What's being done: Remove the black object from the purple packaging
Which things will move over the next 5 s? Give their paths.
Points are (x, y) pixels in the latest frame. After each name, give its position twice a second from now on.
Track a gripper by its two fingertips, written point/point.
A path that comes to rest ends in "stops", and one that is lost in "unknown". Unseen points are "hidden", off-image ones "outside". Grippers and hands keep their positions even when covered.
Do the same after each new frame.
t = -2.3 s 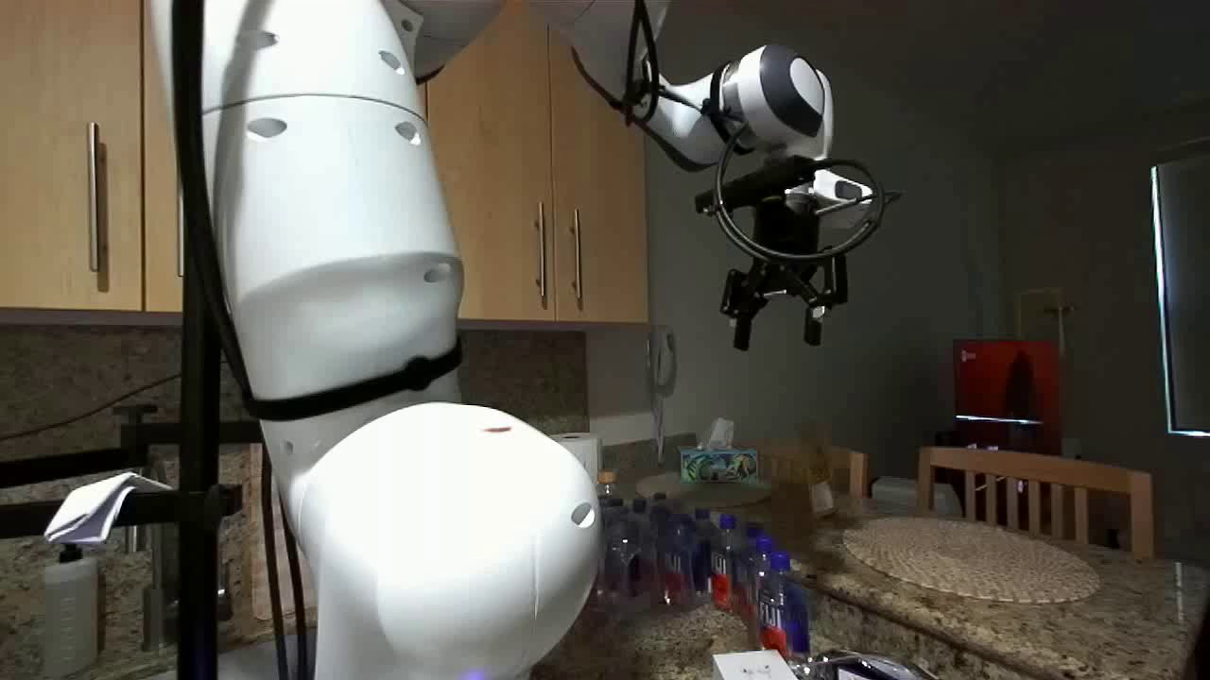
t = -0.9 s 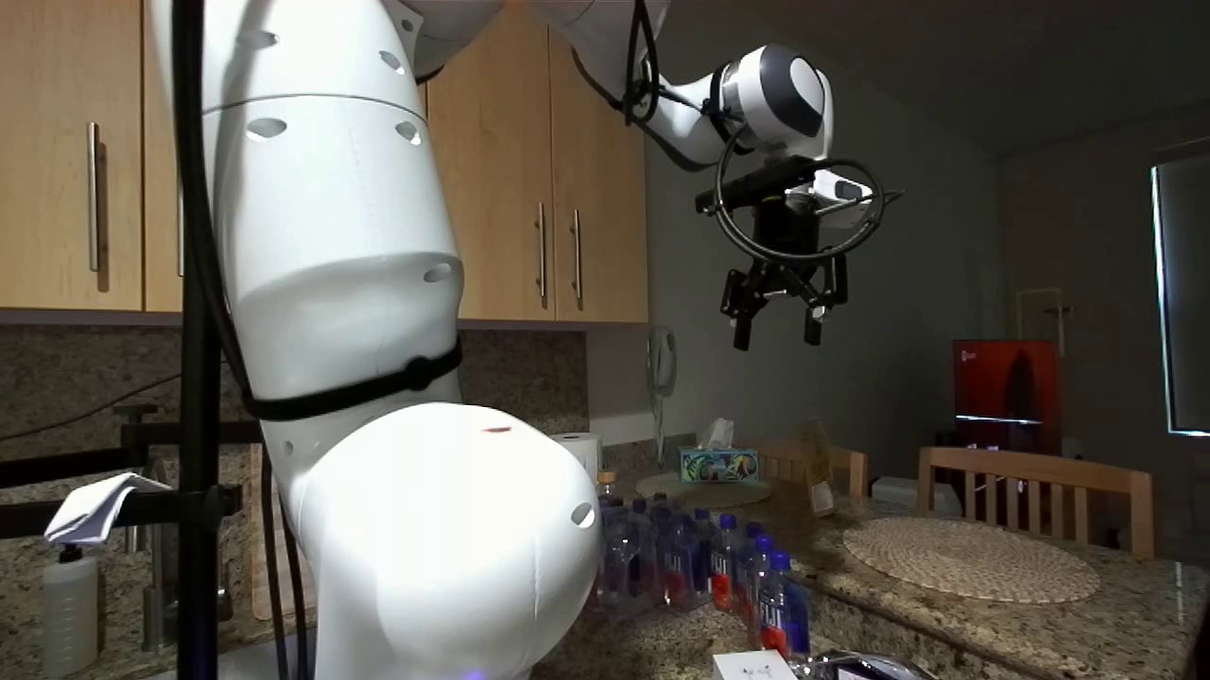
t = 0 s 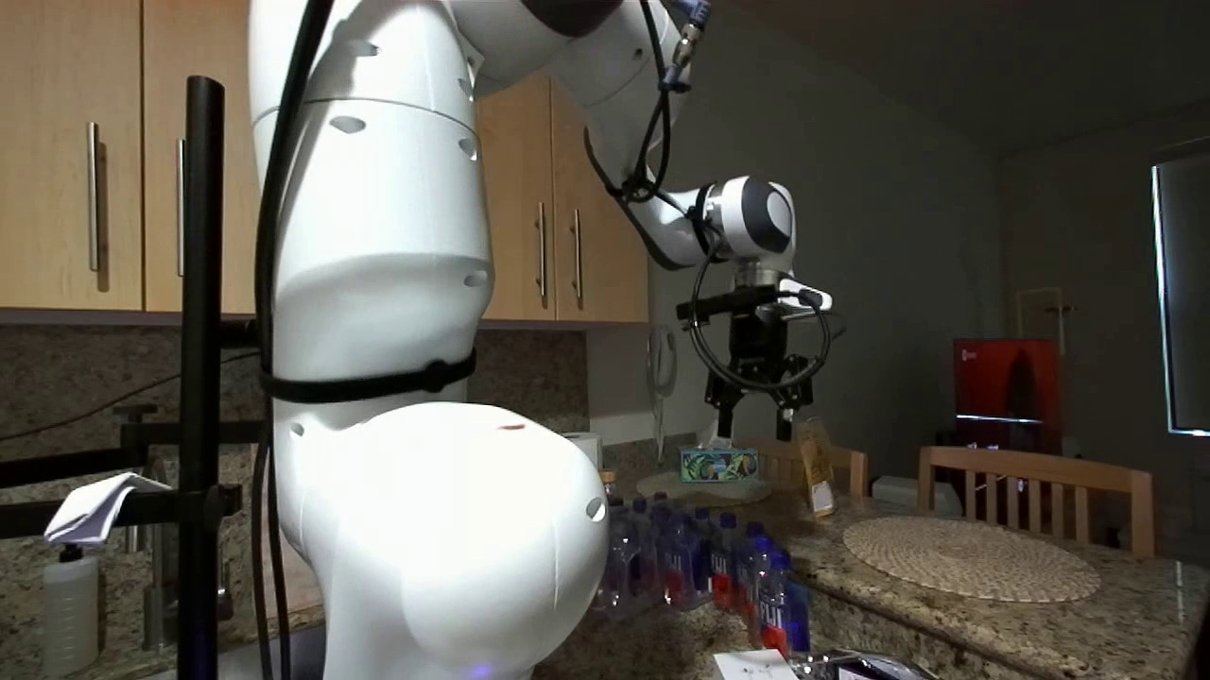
gripper: (782, 439)/(728, 437) (849, 585)/(792, 575) (892, 638)/(829, 631) (885, 662)/(829, 650) outside outside outside outside outside/(893, 677) outside/(890, 673) outside

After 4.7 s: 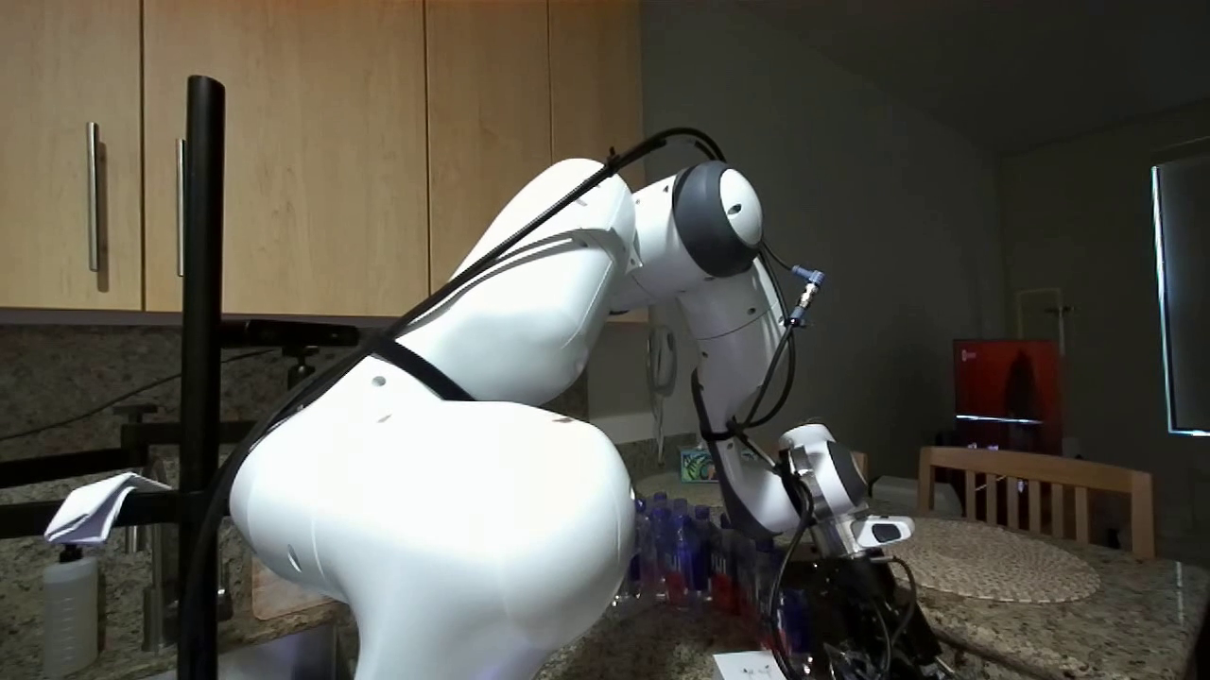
gripper: outside outside outside outside (918, 678)/(877, 672) (897, 670)/(857, 661) (884, 651)/(842, 630) (884, 651)/(842, 619) (892, 635)/(853, 598) (884, 648)/(847, 608) (862, 634)/(824, 595)

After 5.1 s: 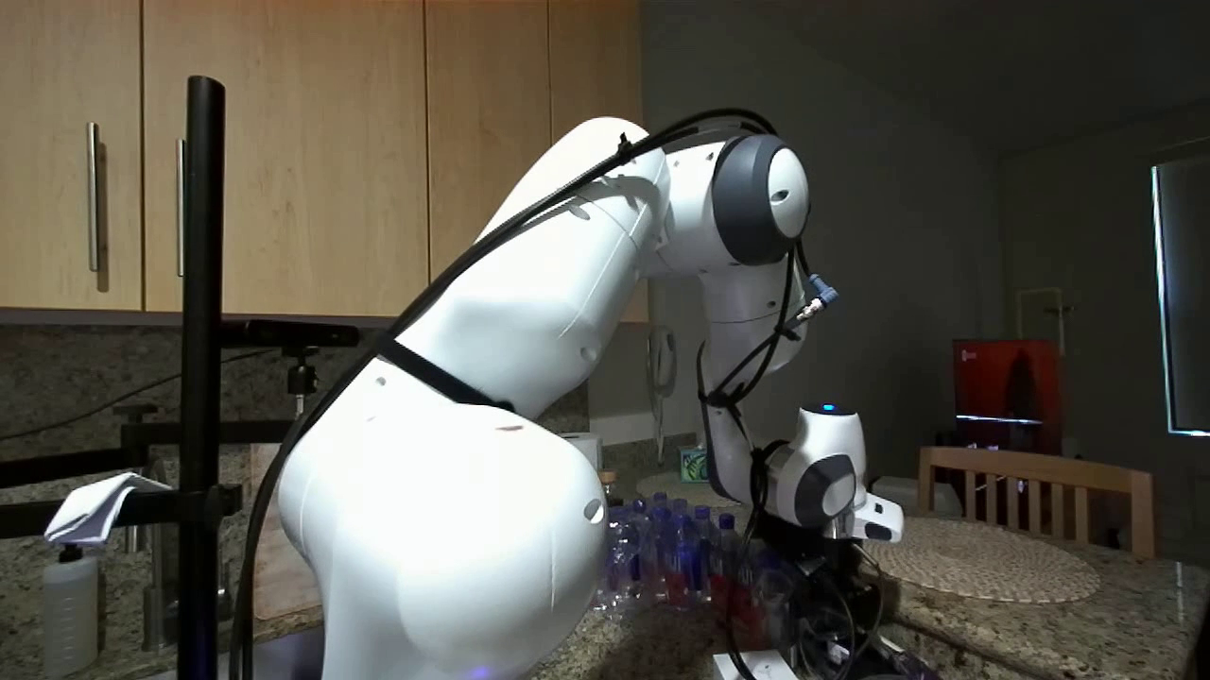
gripper: (857, 639)/(819, 600) (866, 678)/(826, 634) outside/(833, 647) outside/(847, 665) outside/(837, 669) outside outside outside outside outside outside

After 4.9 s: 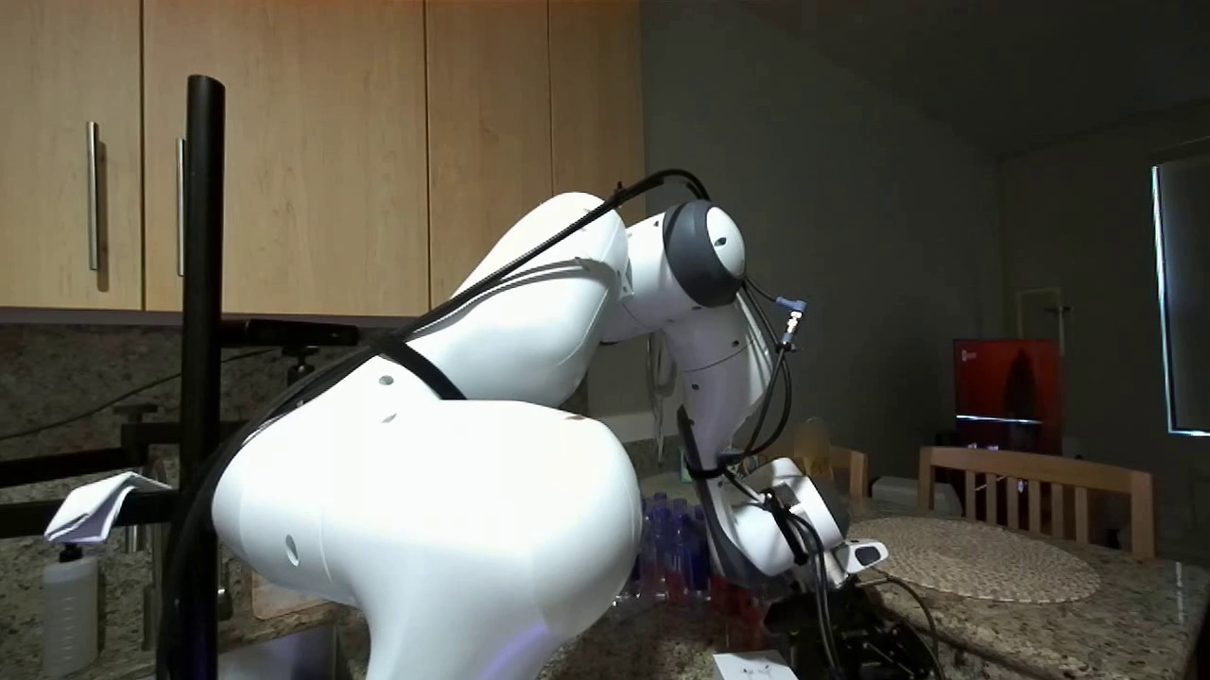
black rubber air blower: hidden hidden hidden hidden hidden (902, 634) (901, 589) (907, 546) (927, 542) (939, 552) (893, 554)
purple and clear plastic packaging: hidden hidden hidden hidden (890, 666) (894, 642) (874, 624) (811, 639) stops
gripper: outside outside outside outside outside (914, 647)/(909, 648) (911, 593)/(906, 596) (923, 549)/(918, 552) (946, 549)/(942, 551) (954, 560)/(951, 561) (899, 560)/(895, 561)

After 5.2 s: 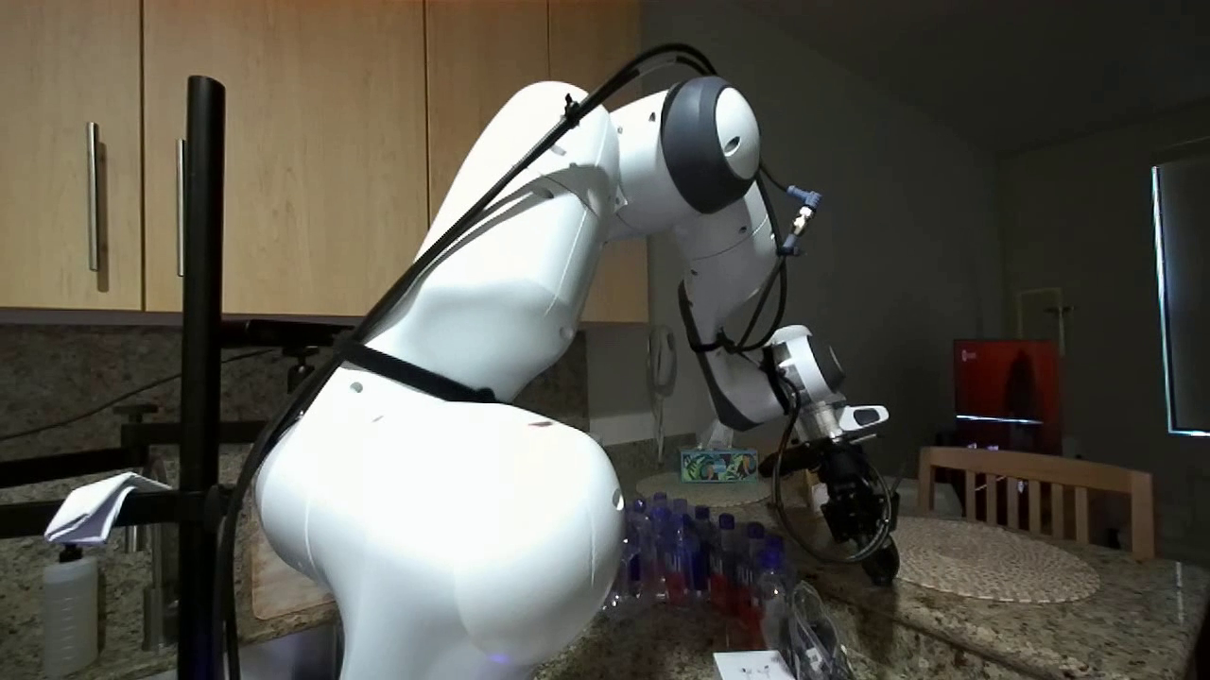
black rubber air blower: (875, 555) (879, 553) (951, 492) (974, 507) (977, 532) (995, 563) (1043, 589) (1070, 595) stops
gripper: (889, 564)/(885, 564) (890, 564)/(886, 564) (970, 482)/(967, 483) (994, 514)/(991, 514) (992, 541)/(987, 542) (1001, 531)/(979, 538) (1004, 522)/(971, 532) (1008, 519)/(975, 530) (986, 494)/(952, 507) (952, 449)/(914, 463) (867, 478)/(830, 473)

